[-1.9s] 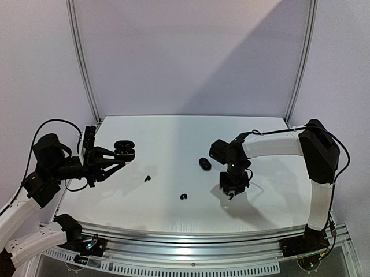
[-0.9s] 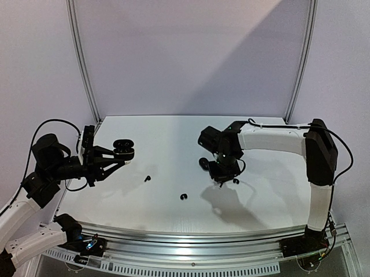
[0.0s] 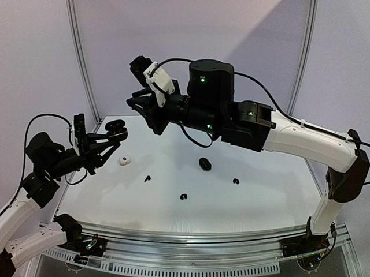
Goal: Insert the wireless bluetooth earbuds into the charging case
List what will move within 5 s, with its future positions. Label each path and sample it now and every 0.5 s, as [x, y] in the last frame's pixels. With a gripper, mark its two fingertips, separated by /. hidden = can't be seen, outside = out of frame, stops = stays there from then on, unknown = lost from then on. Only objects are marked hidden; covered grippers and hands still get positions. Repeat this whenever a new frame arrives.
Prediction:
open black charging case: [116, 130] [115, 127] [116, 127] [116, 127] [117, 127] [117, 127] [118, 126] [116, 125] [114, 122] [111, 120] [110, 123]
robot's left gripper: [118, 138]/[120, 142] [116, 133]/[119, 138] [118, 134]/[120, 138] [118, 134]/[120, 139] [118, 134]/[120, 138] [118, 133]/[120, 138] [118, 133]/[120, 137] [117, 132]/[120, 136] [114, 129]/[117, 134] [114, 128]/[116, 132] [111, 131]/[114, 135]
robot's right gripper: [129, 102]/[132, 97] [118, 115]/[121, 110] [116, 122]/[119, 117] [119, 120]/[122, 115] [119, 120]/[122, 115] [119, 121]/[122, 116] [120, 120]/[123, 115] [119, 118]/[122, 114] [117, 114]/[121, 109] [117, 112]/[121, 107] [111, 108]/[115, 103]

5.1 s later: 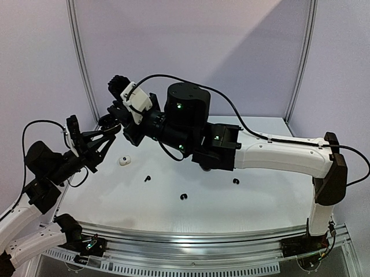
robot's right gripper: [109, 110]/[113, 105] [110, 112]/[113, 107] [107, 116]/[111, 111] [108, 117]/[112, 112] [110, 114]/[114, 109] [111, 116]/[115, 111] [112, 118]/[115, 113] stops

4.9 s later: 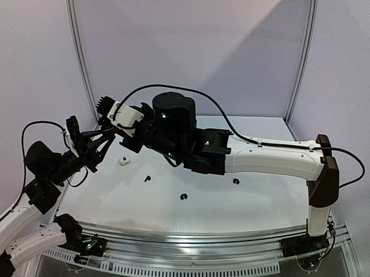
open black charging case: [109, 124] [109, 124] [109, 123] [108, 122] [103, 121] [98, 120] [99, 121] stops
robot's left gripper: [111, 131]/[114, 135] [112, 131]/[115, 135] [112, 130]/[115, 135] [111, 130]/[114, 133] [107, 128]/[110, 130] [100, 128]/[104, 129] [101, 128]/[104, 130] stops
robot's right gripper: [112, 120]/[116, 113] [110, 119]/[115, 112] [109, 120]/[115, 111] [104, 119]/[113, 107] [127, 81]/[145, 76] [128, 138]/[140, 136] [128, 172]/[133, 171] [133, 178]/[138, 178] [139, 181]/[144, 180] [145, 180]/[150, 179] [136, 173]/[143, 171]

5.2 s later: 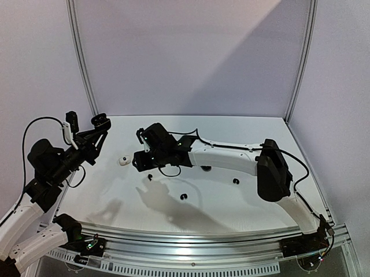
robot's right gripper: [134, 163]/[146, 160] [144, 169]/[156, 167] [147, 176]/[155, 174] [151, 178]/[153, 177] [157, 181]/[160, 180] [136, 165]/[144, 163] [142, 174]/[153, 170] [144, 177]/[151, 173] [148, 180]/[152, 178] [153, 189]/[155, 187] [156, 207]/[159, 202]

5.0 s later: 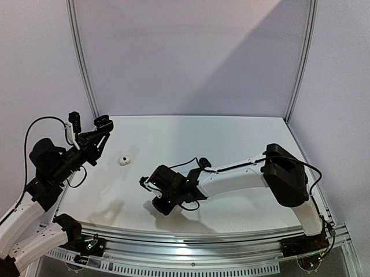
robot's right gripper: [156, 207]/[159, 202] [149, 201]/[156, 193] [149, 204]/[150, 203] [158, 212]/[158, 211] [160, 211]/[160, 211] [155, 210]/[162, 204] [143, 192]/[156, 185] [150, 206]/[158, 198] [156, 210]/[161, 203] [159, 207]/[162, 204] [159, 206]/[162, 203]

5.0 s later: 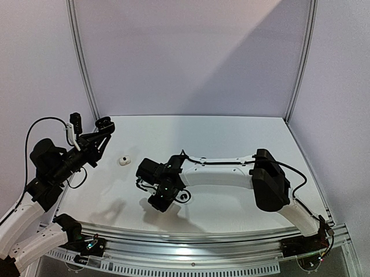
open black charging case: [105, 125] [105, 125] [106, 124] [105, 120] [102, 118] [100, 118] stops
robot's left gripper: [106, 133]/[110, 135] [106, 133]/[109, 134] [107, 131]/[111, 133] [107, 124]/[111, 128] [106, 122]/[110, 126] [105, 123]/[109, 126] stops
robot's right gripper: [159, 206]/[162, 203] [147, 175]/[150, 173] [108, 88]/[113, 86] [91, 106]/[95, 102] [93, 114]/[97, 110] [94, 107]/[98, 104] [90, 101]/[95, 98] [88, 104]/[93, 100] [89, 107]/[94, 104] [90, 109]/[94, 106] [92, 111]/[96, 108]

